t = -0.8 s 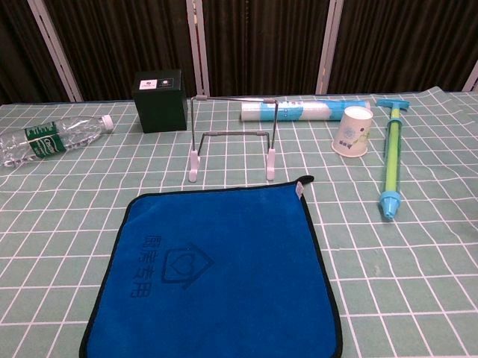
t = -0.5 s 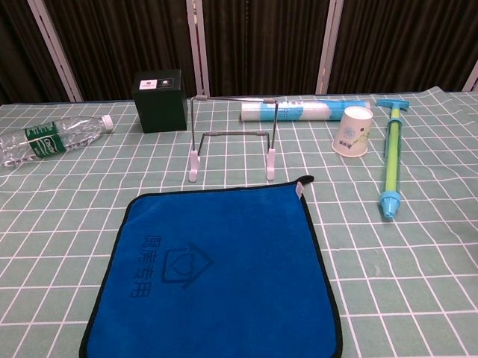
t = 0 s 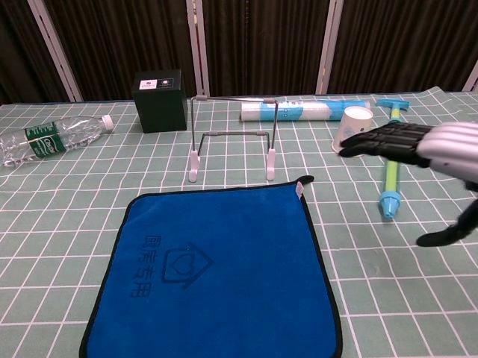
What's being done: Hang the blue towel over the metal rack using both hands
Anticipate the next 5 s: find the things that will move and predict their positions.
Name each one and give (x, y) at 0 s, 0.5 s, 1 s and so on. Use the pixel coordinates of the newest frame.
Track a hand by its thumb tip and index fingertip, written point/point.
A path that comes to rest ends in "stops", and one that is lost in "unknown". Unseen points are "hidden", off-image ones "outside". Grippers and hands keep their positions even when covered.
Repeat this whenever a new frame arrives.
left robot hand: outside outside outside outside outside outside outside outside (27, 239)/(73, 192) (84, 258)/(120, 227) (109, 266)/(142, 239)
right robot hand: (418, 242)/(340, 154) (354, 261)/(272, 204) (329, 261)/(249, 208) (311, 256)/(235, 203) (299, 249)/(237, 208) (287, 243)/(246, 217) (282, 239)/(275, 237) (284, 237)/(278, 235) (284, 235)/(278, 232) stops

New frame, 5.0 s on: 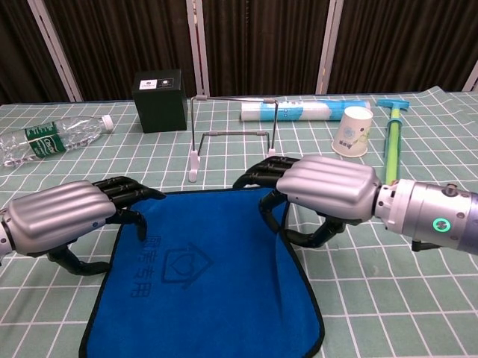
blue towel: (205, 272) (206, 272) (207, 272) (209, 271) (209, 235) (199, 107) (191, 54) (196, 90) (206, 121) (209, 127) (212, 132)
left robot hand: (109, 266)/(142, 239) (116, 265)/(147, 242) (123, 262)/(150, 246) (131, 252)/(141, 254) (139, 186)/(152, 181) (115, 49)/(131, 38) (111, 0)/(125, 0) (116, 47)/(130, 34) (130, 90)/(140, 75) (133, 102)/(143, 88) (125, 111)/(134, 75)
right robot hand: (284, 233)/(277, 231) (285, 233)/(278, 232) (286, 233)/(280, 232) (288, 231)/(282, 229) (278, 163)/(270, 165) (285, 40)/(277, 30) (281, 0)/(273, 0) (283, 42)/(276, 32) (291, 87)/(285, 81) (291, 94)/(285, 88) (302, 108)/(287, 74)

